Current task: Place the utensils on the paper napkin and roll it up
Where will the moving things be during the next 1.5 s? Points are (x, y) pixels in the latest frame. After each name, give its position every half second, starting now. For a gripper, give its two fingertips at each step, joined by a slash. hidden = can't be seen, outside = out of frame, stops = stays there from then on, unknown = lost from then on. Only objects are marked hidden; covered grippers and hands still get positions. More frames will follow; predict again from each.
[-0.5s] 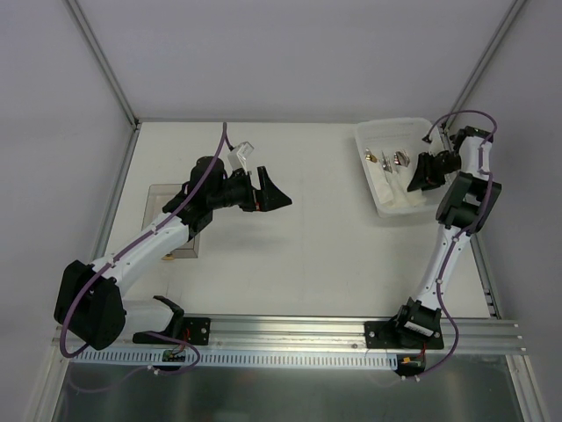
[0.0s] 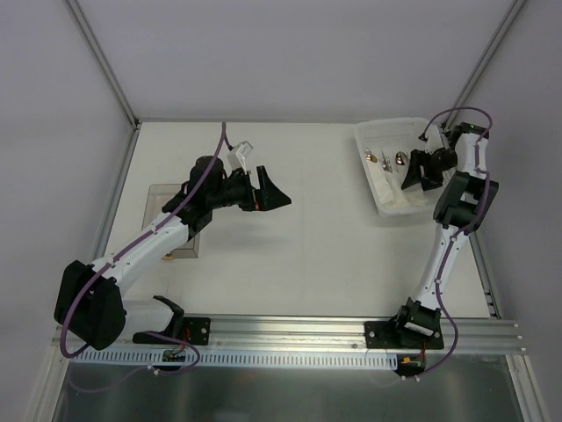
robot's left gripper: (272, 199)/(290, 199) (269, 198)/(288, 198) (244, 199)/(270, 199) (225, 203)/(253, 202)
robot's right gripper: (404, 189)/(416, 192) (408, 179)/(429, 179) (414, 148)/(440, 143) (336, 203)/(356, 194)

